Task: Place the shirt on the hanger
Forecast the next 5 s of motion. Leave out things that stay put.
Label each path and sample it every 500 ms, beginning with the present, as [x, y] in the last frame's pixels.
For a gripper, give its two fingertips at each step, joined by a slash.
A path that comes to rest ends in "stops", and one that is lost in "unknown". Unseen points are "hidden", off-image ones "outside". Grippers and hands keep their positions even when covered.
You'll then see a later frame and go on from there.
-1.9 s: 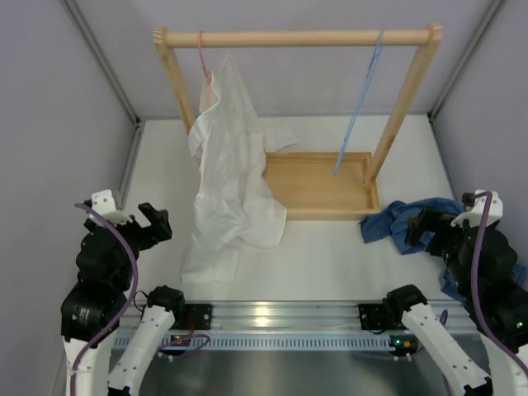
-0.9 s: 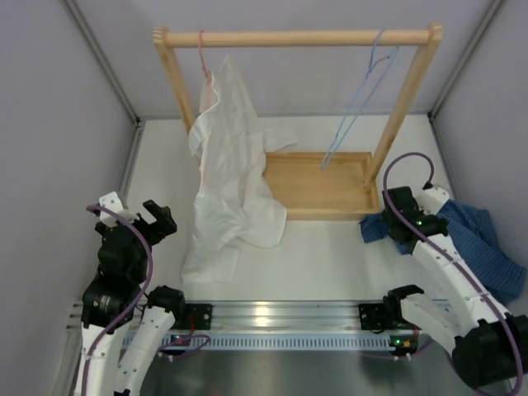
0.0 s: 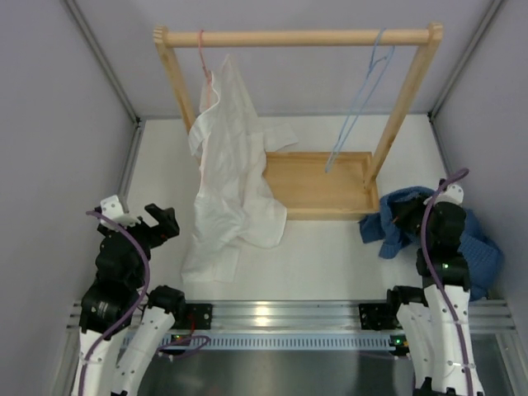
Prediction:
blue checked shirt: [437, 239] [389, 246] [357, 250] [351, 249] [352, 249] [357, 249] [348, 243] [324, 241] [316, 241] [312, 241] [316, 238]
light blue wire hanger: [364, 97] [363, 98] [370, 98] [386, 98] [393, 98] [389, 99] [390, 100] [396, 99] [392, 99] [386, 99] [395, 99]
robot's left gripper: [141, 219]/[171, 208] [140, 220]/[170, 209] [159, 209]/[189, 208] [205, 213]/[224, 228] [212, 239]/[230, 247] [212, 242]/[229, 252] [218, 245]/[232, 252] [198, 217]/[210, 228] [195, 181]/[208, 183] [156, 171]/[186, 185] [199, 97]/[220, 106]
robot's right gripper: [392, 205]/[392, 205] [329, 243]/[329, 243] [283, 216]/[305, 214] [284, 260]/[304, 239] [272, 291]/[283, 265] [268, 260]/[268, 260] [285, 214]/[285, 214] [288, 176]/[288, 176] [306, 154]/[306, 154] [318, 171]/[318, 171] [340, 166]/[340, 166]

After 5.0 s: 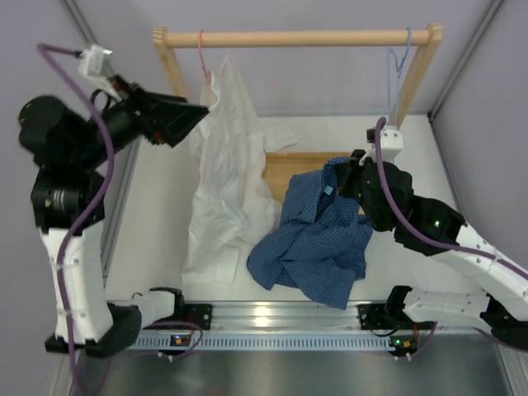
blue checked shirt: [316, 238] [318, 238] [322, 241] [323, 239] [325, 248] [311, 263] [306, 268] stops
robot's left gripper: [187, 100]/[208, 110] [289, 166]/[321, 184] [304, 211]/[332, 228] [302, 200]/[302, 200] [315, 171]/[315, 172] [292, 176]/[292, 176] [298, 213]/[298, 214] [299, 219]/[299, 219] [299, 217]/[299, 217] [299, 214]/[303, 218] [266, 196]/[289, 214]
robot's right gripper: [340, 166]/[340, 166] [353, 168]/[353, 168] [346, 175]/[346, 175] [347, 177]/[347, 177] [403, 167]/[403, 167] [345, 207]/[345, 207] [336, 230]/[361, 222] [326, 215]/[343, 204] [326, 213]/[350, 196] [330, 200]/[330, 200] [365, 194]/[365, 194]

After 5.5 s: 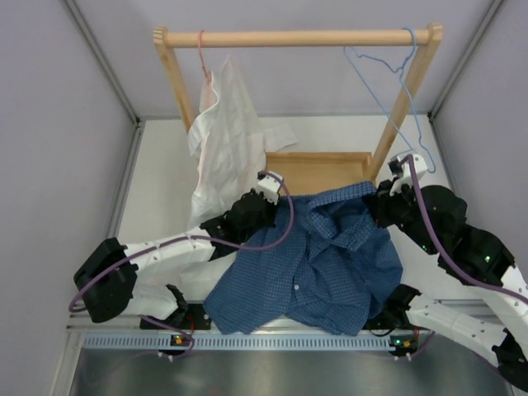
robot's left gripper: [278, 202]/[280, 203] [281, 159]/[282, 160] [260, 166]/[260, 166] [270, 169]/[294, 177] [287, 214]/[308, 221] [308, 210]/[320, 211] [309, 215]/[309, 215] [297, 224]/[297, 224] [295, 237]/[295, 237] [290, 239]/[290, 239] [290, 238]/[290, 238]
robot's right gripper: [364, 196]/[364, 196] [358, 213]/[358, 213] [369, 209]/[369, 209] [358, 205]/[358, 205] [354, 194]/[354, 194] [352, 193]/[352, 193] [346, 196]/[359, 195] [359, 163]/[389, 154] [391, 134]/[428, 129] [392, 133]/[394, 132] [390, 133]/[393, 132]

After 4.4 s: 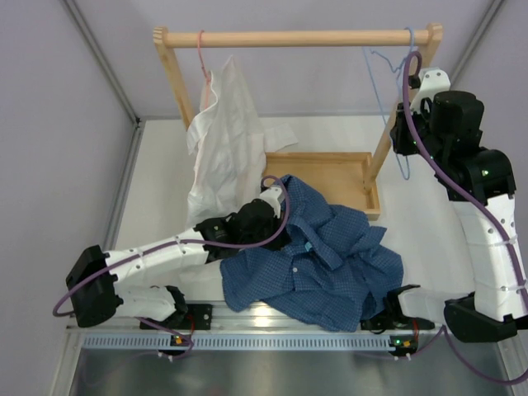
light blue wire hanger: [391, 100] [392, 100] [392, 101] [391, 102] [393, 99] [388, 120] [361, 194] [360, 219] [364, 221] [360, 211] [356, 202]
robot's left gripper: [290, 239]/[290, 239] [290, 238]/[290, 238] [289, 236]/[289, 236] [289, 236]/[289, 236] [289, 235]/[289, 235] [291, 228]/[291, 228] [291, 185]/[291, 185] [295, 185]/[295, 185] [298, 186]/[298, 186] [301, 190]/[301, 190] [301, 197]/[301, 197]
robot's right gripper: [393, 133]/[397, 132] [389, 133]/[393, 132] [388, 140]/[389, 140] [392, 138]/[392, 138] [399, 126]/[399, 126] [395, 128]/[395, 128] [369, 230]/[369, 230] [372, 247]/[372, 247] [381, 246]/[381, 246] [370, 240]/[370, 240] [370, 224]/[370, 224]

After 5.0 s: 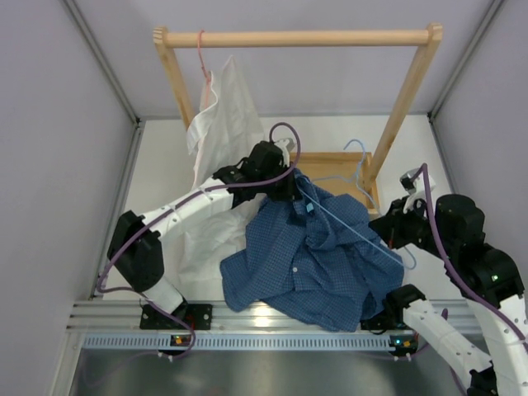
blue checked shirt: [312, 256] [310, 256] [310, 255] [307, 250] [304, 245] [304, 248] [303, 259] [302, 264] [302, 269] stops
light blue wire hanger: [356, 201] [339, 205] [328, 204] [322, 199] [327, 199] [327, 208] [324, 225] [321, 237] [318, 245] stops
robot's left gripper: [301, 197]/[301, 197] [328, 203]/[328, 203] [321, 207]/[321, 207] [336, 214]/[342, 220] [306, 179]/[325, 215] [315, 174]/[321, 220] [323, 199]/[322, 237] [321, 219]/[318, 245] [323, 238]/[322, 243] [332, 241]/[331, 246] [336, 246]/[336, 247]
robot's right gripper: [369, 223]/[369, 223] [352, 223]/[352, 223] [341, 226]/[341, 226] [339, 223]/[339, 223] [341, 223]/[341, 223] [344, 237]/[344, 237] [348, 252]/[348, 252] [349, 260]/[349, 260] [348, 265]/[348, 265] stops

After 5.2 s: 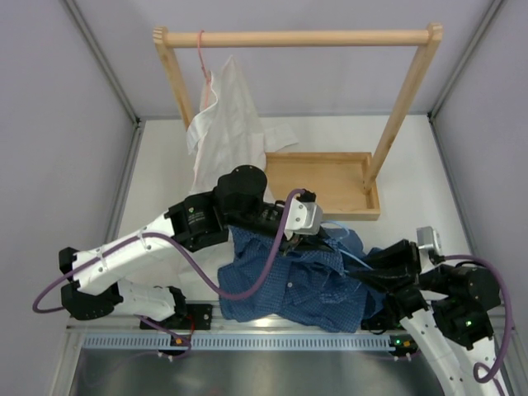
light blue wire hanger: [317, 250] [306, 211] [300, 206] [301, 204] [303, 204] [302, 204] [304, 205] [306, 205] [305, 206] [304, 209] [288, 210]
robot's left gripper: [336, 247]/[336, 248] [311, 202]/[311, 203] [304, 194]/[304, 194] [305, 192]/[306, 193] [307, 191]/[308, 192] [306, 192]/[307, 192] [308, 193]/[309, 194] [308, 195]/[308, 196] [307, 196]/[307, 196] [306, 201]/[306, 201] [283, 204]/[283, 205]
robot's right gripper: [347, 270]/[347, 261] [361, 237]/[378, 227] [341, 237]/[345, 243] [329, 238]/[331, 245] [317, 241]/[320, 247] [326, 235]/[328, 241] [327, 231]/[329, 236] [326, 227]/[328, 234] [331, 225]/[332, 231] [334, 227]/[334, 227] [342, 197]/[342, 197]

